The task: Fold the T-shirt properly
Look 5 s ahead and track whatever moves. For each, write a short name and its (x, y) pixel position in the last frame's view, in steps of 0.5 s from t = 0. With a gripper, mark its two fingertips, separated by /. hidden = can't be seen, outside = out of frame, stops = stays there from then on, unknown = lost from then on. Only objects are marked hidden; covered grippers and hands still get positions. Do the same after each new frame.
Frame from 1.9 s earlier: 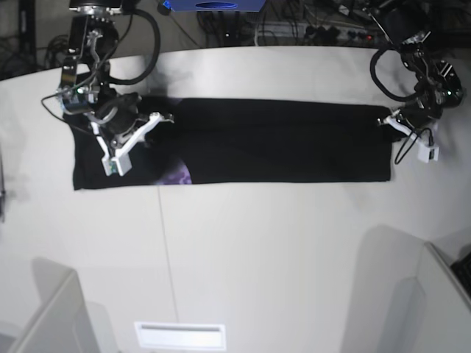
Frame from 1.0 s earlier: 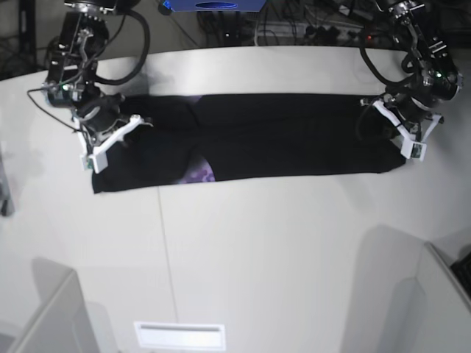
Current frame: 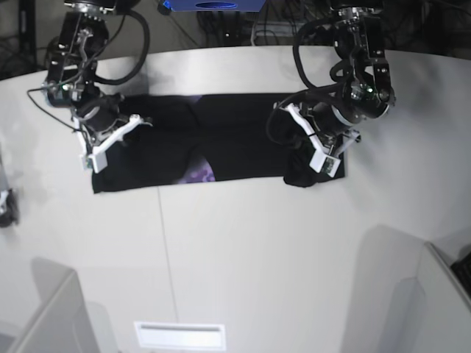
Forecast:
black T-shirt with sun print: (216, 140) (210, 140) (205, 140) stops
robot's left gripper: (288, 144)/(286, 143) (264, 142)/(262, 141) (233, 145)/(231, 144) (231, 137)/(229, 136) (234, 142)/(226, 138) (228, 138)/(213, 131) (302, 145)/(296, 143) (384, 137)/(384, 137) (365, 128)/(365, 128) (365, 127)/(364, 127) (368, 116)/(367, 116)
robot's right gripper: (133, 147)/(133, 147) (133, 147)/(133, 147) (133, 147)/(133, 147) (132, 148)/(132, 148) (132, 149)/(132, 149) (132, 152)/(132, 152) (109, 167)/(82, 155) (100, 160)/(76, 147) (126, 154)/(102, 146) (117, 152)/(115, 151) (113, 153)/(111, 152)

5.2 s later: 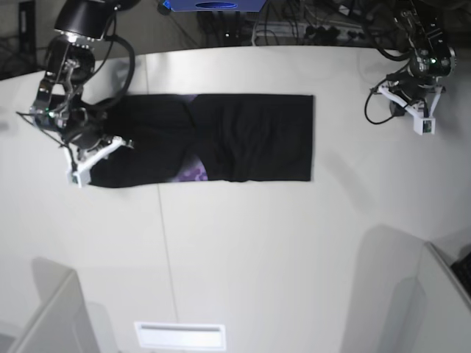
black T-shirt with sun print: (201, 139) (216, 139) (231, 140) (244, 140) (252, 141) (261, 143) (264, 142) (267, 141) (270, 139) (270, 137) (271, 136)
robot's left gripper: (391, 115)/(391, 115) (414, 100)/(414, 100) (411, 99)/(410, 99) (352, 123)/(351, 123) (318, 125)/(317, 125) (317, 120)/(317, 120) (318, 119)/(317, 119) (320, 119)/(320, 119) (320, 117)/(319, 117) (343, 95)/(342, 95) (389, 83)/(389, 83)
robot's right gripper: (118, 160)/(115, 159) (166, 159)/(163, 159) (201, 166)/(198, 166) (212, 168)/(209, 167) (227, 167)/(224, 167) (261, 173)/(257, 172) (277, 168)/(274, 168) (289, 157)/(286, 157) (295, 154)/(292, 154) (292, 151)/(288, 151) (319, 142)/(293, 148)

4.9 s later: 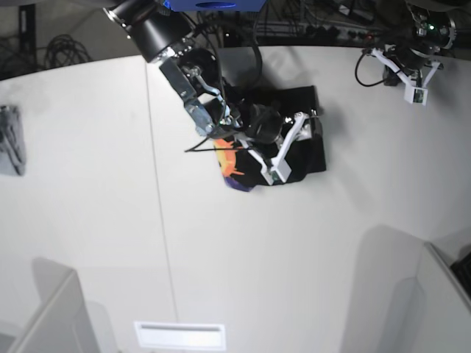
black T-shirt with sun print: (269, 137) (276, 131) (281, 131) (281, 131) (277, 130) (277, 130) (277, 130) (269, 129) (261, 128) (256, 126) (249, 124)
robot's left gripper: (384, 84)/(384, 84) (388, 85)/(388, 85) (405, 84)/(405, 84) (338, 136)/(337, 136) (323, 125)/(323, 125) (346, 130)/(345, 131) (330, 124)/(302, 134) (293, 127)/(289, 128) (285, 132)/(280, 131) (278, 139)/(273, 135) (262, 148)/(259, 142)
robot's right gripper: (317, 139)/(291, 144) (359, 114)/(337, 132) (278, 188)/(278, 188) (253, 186)/(253, 186) (236, 182)/(236, 182) (221, 192)/(221, 192) (214, 178)/(214, 178) (155, 165)/(155, 165) (135, 136)/(135, 136) (135, 125)/(135, 125) (122, 123)/(122, 123)

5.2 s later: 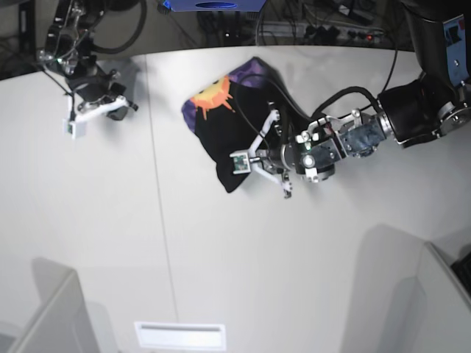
black T-shirt with sun print: (247, 124) (250, 118) (241, 119) (240, 120) (244, 130) stops
robot's left gripper: (258, 148)/(257, 142) (242, 147)/(243, 140) (233, 147)/(235, 140) (235, 148)/(236, 141) (235, 176)/(242, 143) (236, 229)/(232, 187) (304, 196)/(304, 196) (328, 132)/(328, 132) (325, 62)/(325, 62) outside outside
robot's right gripper: (119, 122)/(119, 122) (119, 121)/(119, 121) (119, 124)/(119, 124) (119, 126)/(119, 126) (119, 126)/(119, 126) (121, 125)/(120, 125) (120, 112)/(120, 112) (105, 89)/(105, 89) (108, 45)/(108, 45) outside outside

